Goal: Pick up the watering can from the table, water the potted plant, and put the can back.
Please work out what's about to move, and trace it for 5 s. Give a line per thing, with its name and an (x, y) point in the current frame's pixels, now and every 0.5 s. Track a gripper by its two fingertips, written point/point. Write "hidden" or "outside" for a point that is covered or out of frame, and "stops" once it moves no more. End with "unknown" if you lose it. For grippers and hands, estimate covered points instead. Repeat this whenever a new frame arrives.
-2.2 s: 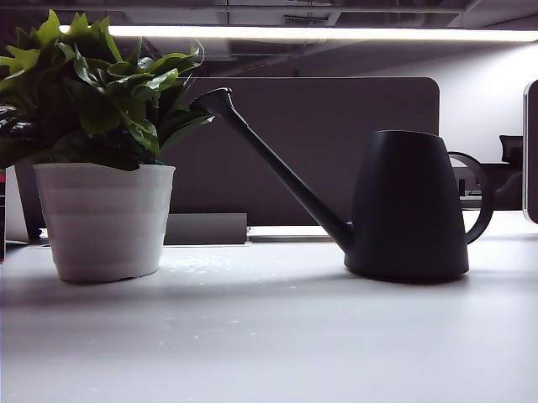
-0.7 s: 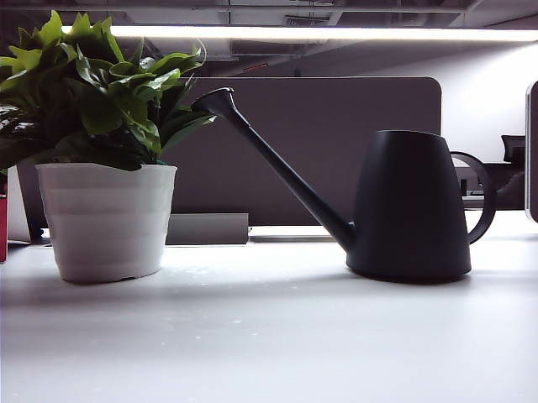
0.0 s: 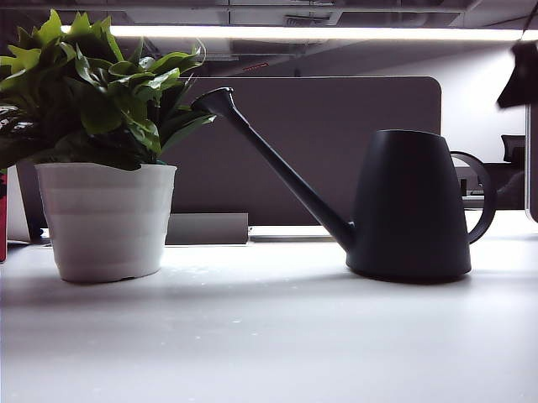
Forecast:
black watering can: (393, 203) (393, 203) (393, 203) (399, 201) (410, 163) (413, 56) (366, 40) (334, 57) (327, 58) (318, 55) (317, 56)
robot's right gripper: (495, 100)/outside (467, 168)/(521, 143) (457, 187)/(509, 162) (463, 182)/(490, 169) (475, 177)/(480, 175) (482, 34)/(487, 32) outside (372, 2)/outside outside outside outside

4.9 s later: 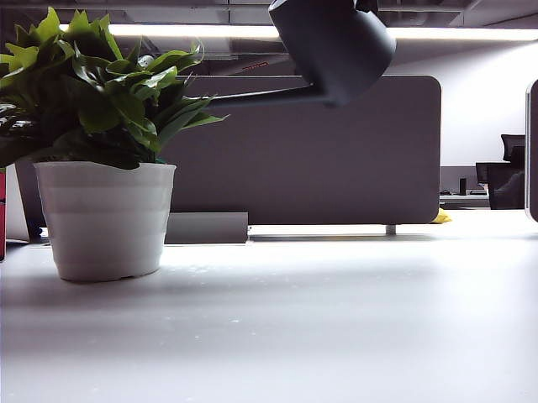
black watering can: (316, 55) (318, 56) (319, 43) (323, 15) (360, 24) (422, 99) (438, 151) (430, 192) (440, 201) (428, 202) (427, 202)
robot's right gripper: outside outside outside outside outside (520, 80)/(526, 79) (507, 160)/(513, 158) (503, 160)/(508, 158) (494, 157)/(518, 148) (504, 214)/outside outside

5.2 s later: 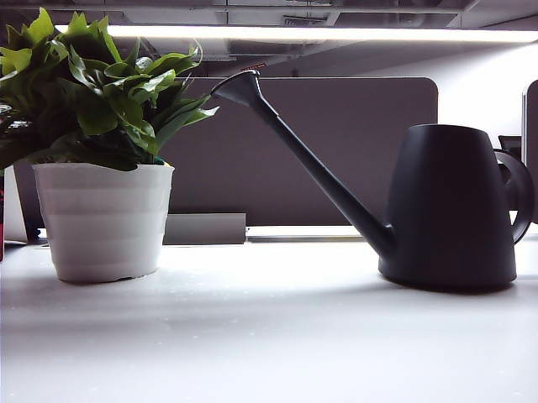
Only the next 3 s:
robot's left gripper: outside outside (57, 85)/(57, 85) (64, 139)/(64, 139) (62, 154)/(62, 154) outside outside

